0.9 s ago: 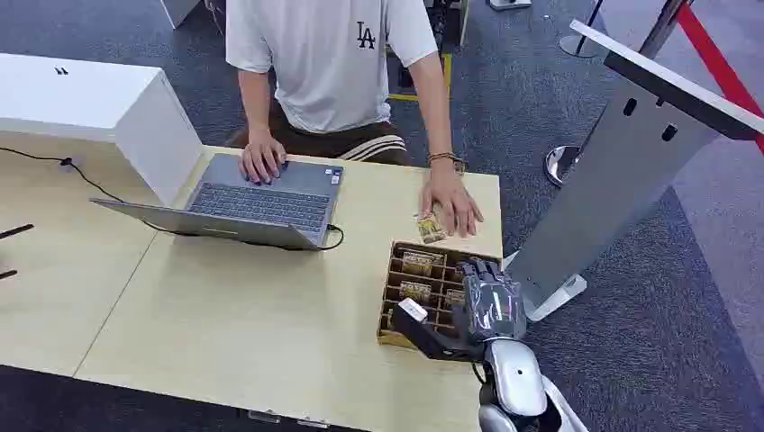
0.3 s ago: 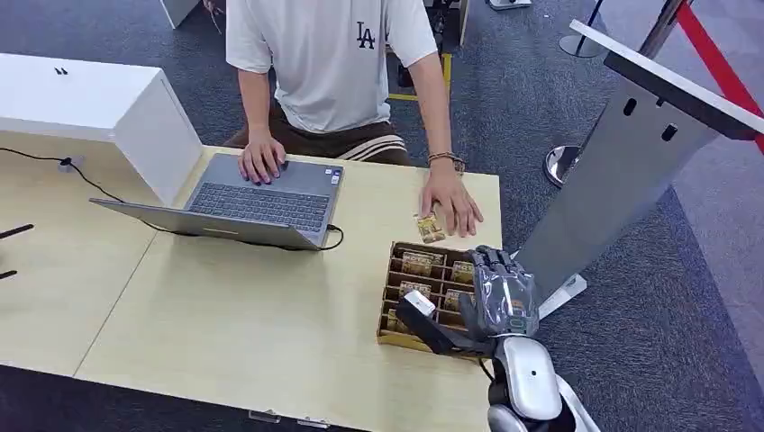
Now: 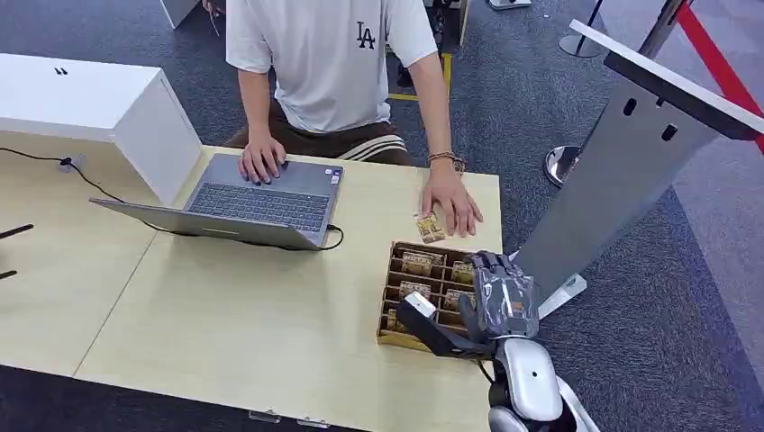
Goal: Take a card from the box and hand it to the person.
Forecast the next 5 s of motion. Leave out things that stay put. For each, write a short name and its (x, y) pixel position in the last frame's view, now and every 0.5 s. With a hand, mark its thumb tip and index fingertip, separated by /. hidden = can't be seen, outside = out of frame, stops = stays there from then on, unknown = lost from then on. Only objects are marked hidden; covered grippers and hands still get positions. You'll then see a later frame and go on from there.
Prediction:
yellow hotel card: (461, 301) (461, 301) (461, 301) (461, 301) (461, 301) (461, 301) (461, 301) (460, 302) hidden hidden (478, 246)
robot hand: (462, 297)/(474, 257) (462, 308)/(472, 270) (462, 311)/(469, 277) (463, 309)/(469, 276) (462, 305)/(470, 273) (462, 304)/(468, 277) (460, 305)/(465, 286) (457, 306)/(461, 295) (456, 304)/(460, 293) (482, 277)/(486, 266) (502, 247)/(506, 234)
human hand on the right: (425, 216)/(450, 234) (425, 216)/(450, 234) (425, 216)/(450, 234) (425, 216)/(450, 234) (425, 216)/(450, 234) (425, 216)/(450, 234) (425, 216)/(450, 234) (425, 216)/(450, 234) (425, 216)/(450, 234) (449, 202)/(473, 223) (481, 222)/(491, 237)

